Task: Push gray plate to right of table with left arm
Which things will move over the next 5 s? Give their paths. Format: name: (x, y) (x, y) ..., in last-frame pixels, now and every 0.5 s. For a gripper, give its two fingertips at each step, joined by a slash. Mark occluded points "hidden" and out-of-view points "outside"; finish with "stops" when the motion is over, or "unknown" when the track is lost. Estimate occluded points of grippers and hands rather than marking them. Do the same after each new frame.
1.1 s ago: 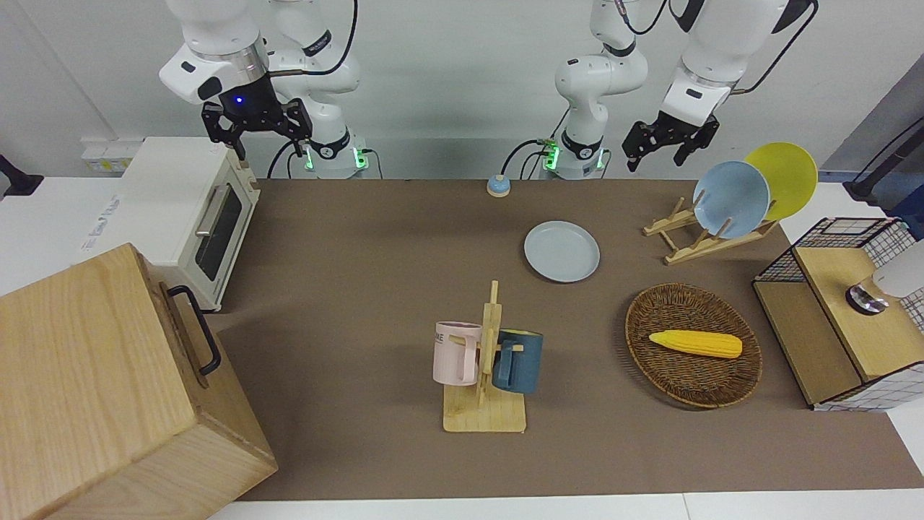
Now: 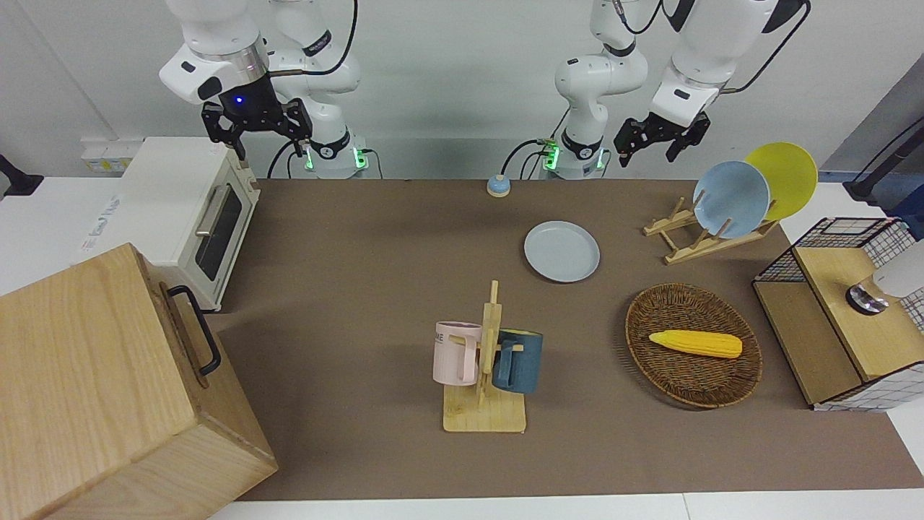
gray plate: (562, 251) (562, 251) (562, 251) (562, 251) (562, 251) (553, 253) (510, 257) (468, 256) (424, 256) (411, 260) (411, 260)
right gripper: (622, 166)/(670, 160) (614, 189)/(658, 183) (606, 212)/(646, 206) (593, 235)/(608, 232) (586, 247)/(592, 245) (576, 251)/(580, 250) (538, 250)/(542, 249) (497, 248)/(501, 247) (452, 246)/(456, 245) (431, 247)/(448, 243) (426, 247)/(459, 243)

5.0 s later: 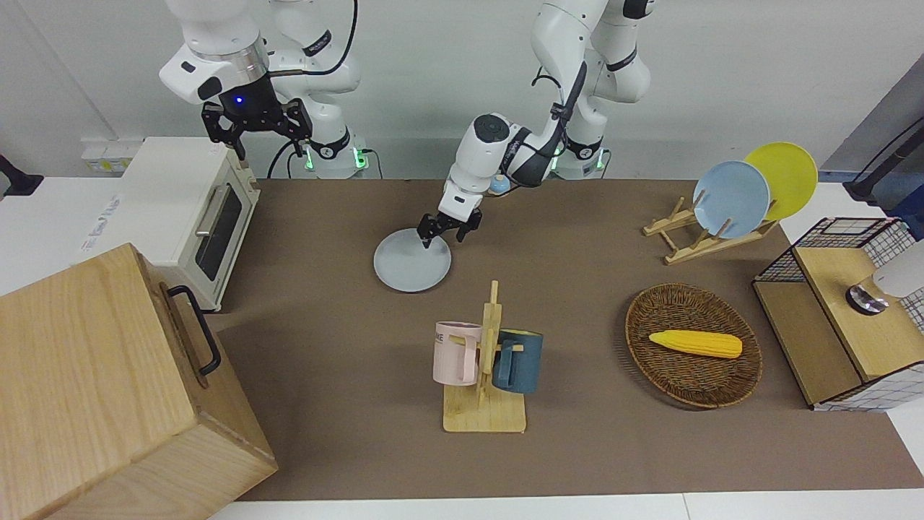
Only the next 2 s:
right gripper: (426, 247)/(459, 243) (493, 246)/(531, 243) (573, 228)/(618, 224) (624, 191)/(672, 186) (634, 168)/(680, 165)

